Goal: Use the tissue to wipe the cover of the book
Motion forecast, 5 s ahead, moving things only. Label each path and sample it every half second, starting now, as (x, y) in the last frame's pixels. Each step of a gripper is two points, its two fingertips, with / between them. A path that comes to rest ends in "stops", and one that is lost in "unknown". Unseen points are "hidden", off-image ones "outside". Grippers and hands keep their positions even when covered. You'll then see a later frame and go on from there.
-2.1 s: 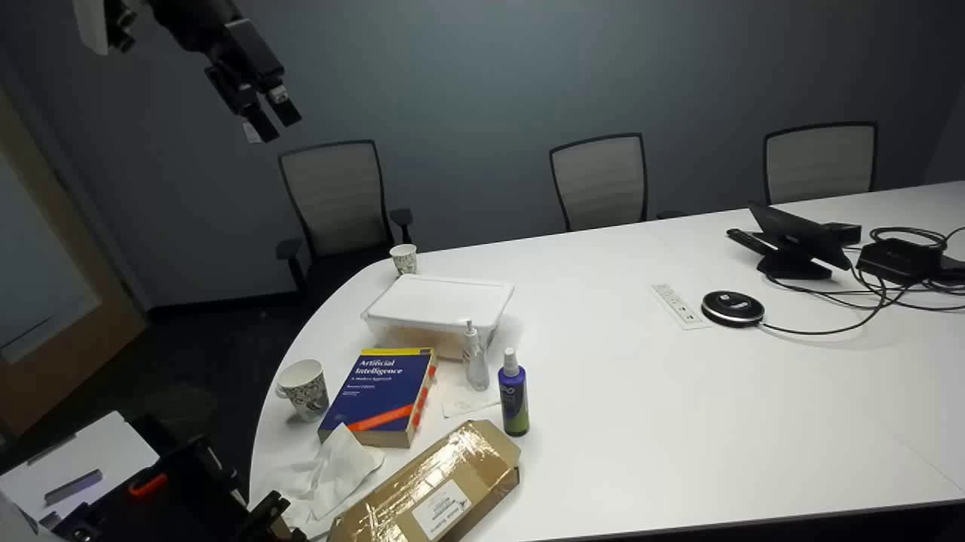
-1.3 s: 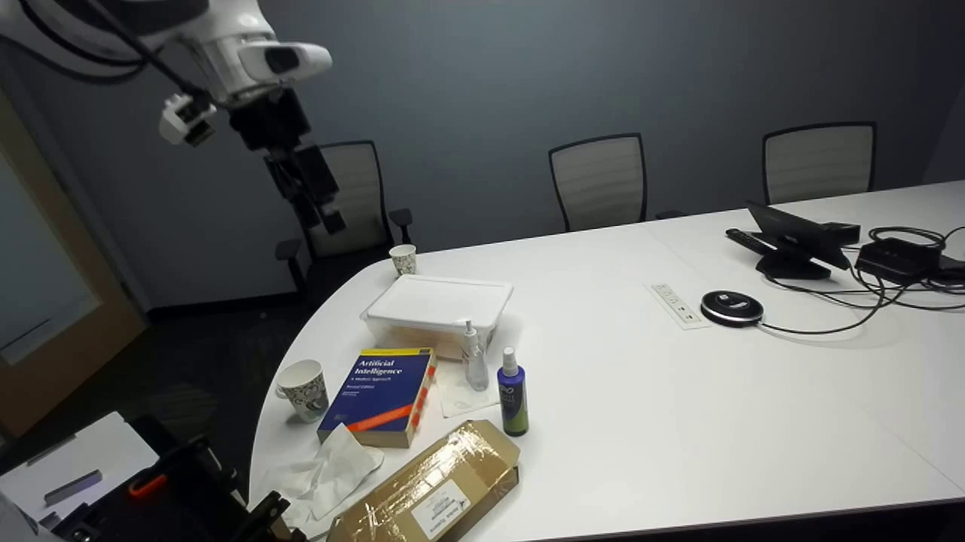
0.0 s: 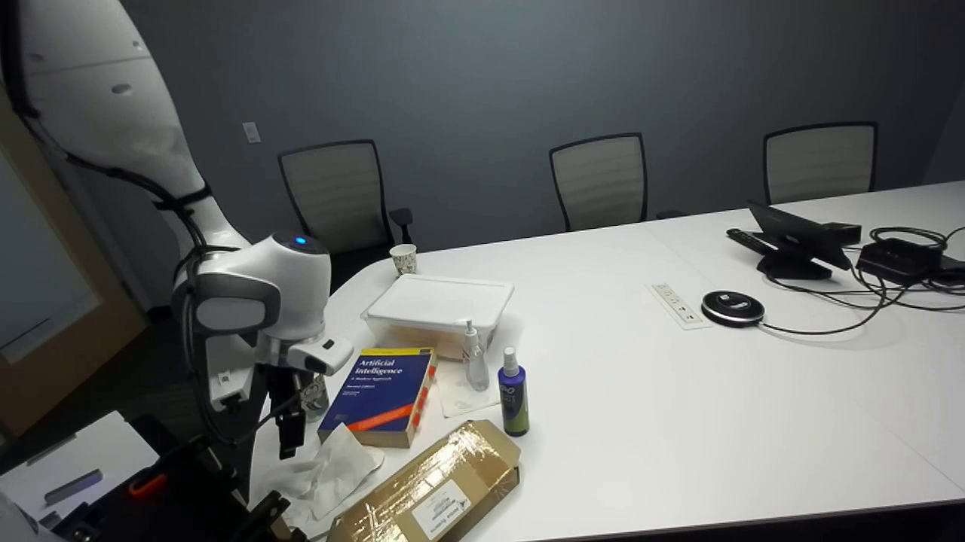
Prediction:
white tissue: (320, 480) (320, 480) (321, 481) (323, 482) (334, 467) (348, 421) (353, 395) (354, 382) (360, 405) (348, 418) (343, 409)
gripper: (289, 453)/(279, 416) (322, 476)/(309, 441) (351, 483)/(340, 457) (355, 479)/(351, 472) (363, 459)/(363, 458) (381, 402)/(381, 401) (373, 351)/(372, 351) (379, 356)/(379, 356) (386, 384)/(385, 383) (376, 401)/(376, 401) (368, 388)/(368, 387)

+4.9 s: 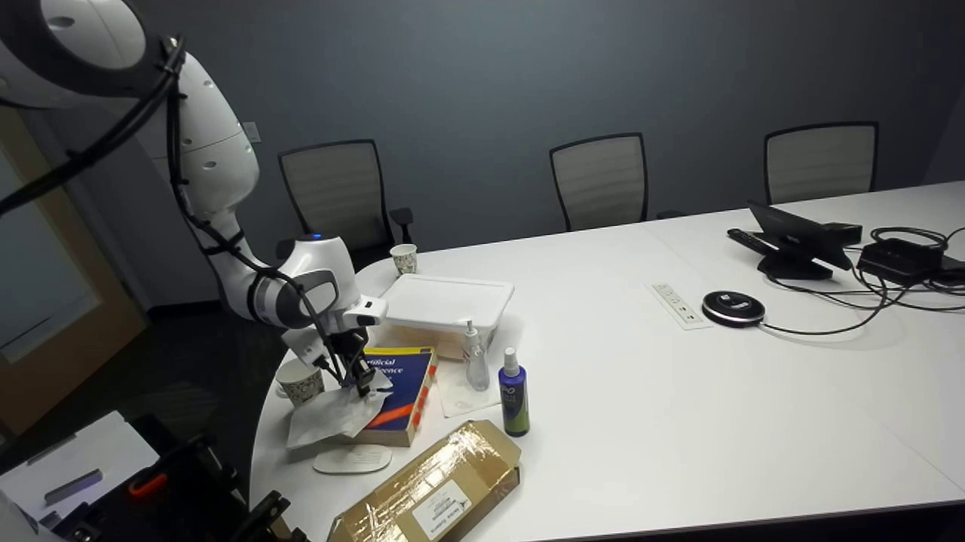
white tissue: (336, 413) (360, 400) (370, 400) (359, 401) (347, 399) (363, 390) (372, 386) (366, 387) (360, 387) (358, 380) (359, 376)
gripper: (366, 392)/(366, 392) (385, 379)/(385, 378) (405, 389)/(405, 388) (392, 389)/(392, 389) (370, 383)/(369, 383) (386, 371)/(386, 371) (412, 376)/(412, 376) (408, 384)/(408, 383) (383, 373)/(382, 372) (373, 362)/(372, 362) (384, 357)/(383, 356)

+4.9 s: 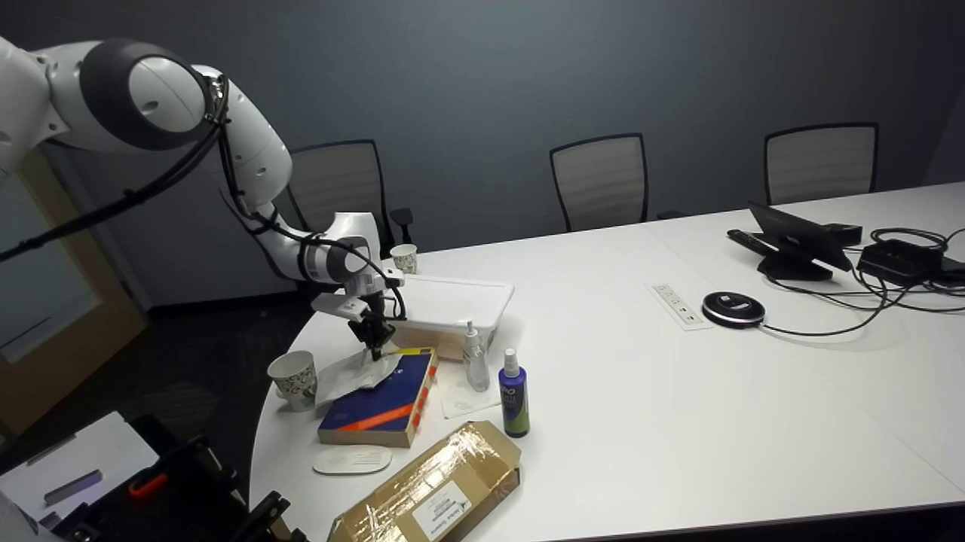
white tissue: (356, 375) (367, 379) (377, 382) (369, 382) (349, 380) (348, 389) (353, 402) (358, 414) (355, 424) (350, 434) (345, 443)
gripper: (378, 357)/(377, 357) (410, 358)/(409, 358) (420, 367)/(420, 367) (380, 365)/(379, 364) (364, 362)/(363, 362) (383, 366)/(383, 366) (406, 380)/(405, 380) (394, 398)/(393, 397) (376, 396)/(376, 396) (392, 402)/(391, 401) (377, 426)/(377, 425)

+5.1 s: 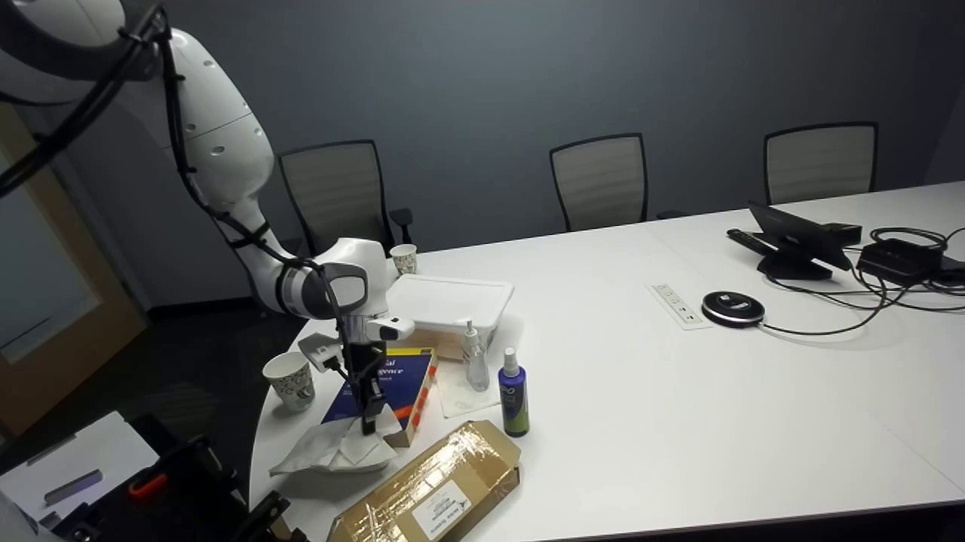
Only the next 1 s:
white tissue: (338, 447) (312, 474) (327, 491)
gripper: (371, 430)/(371, 430) (350, 461)/(349, 460) (350, 465)/(347, 452)

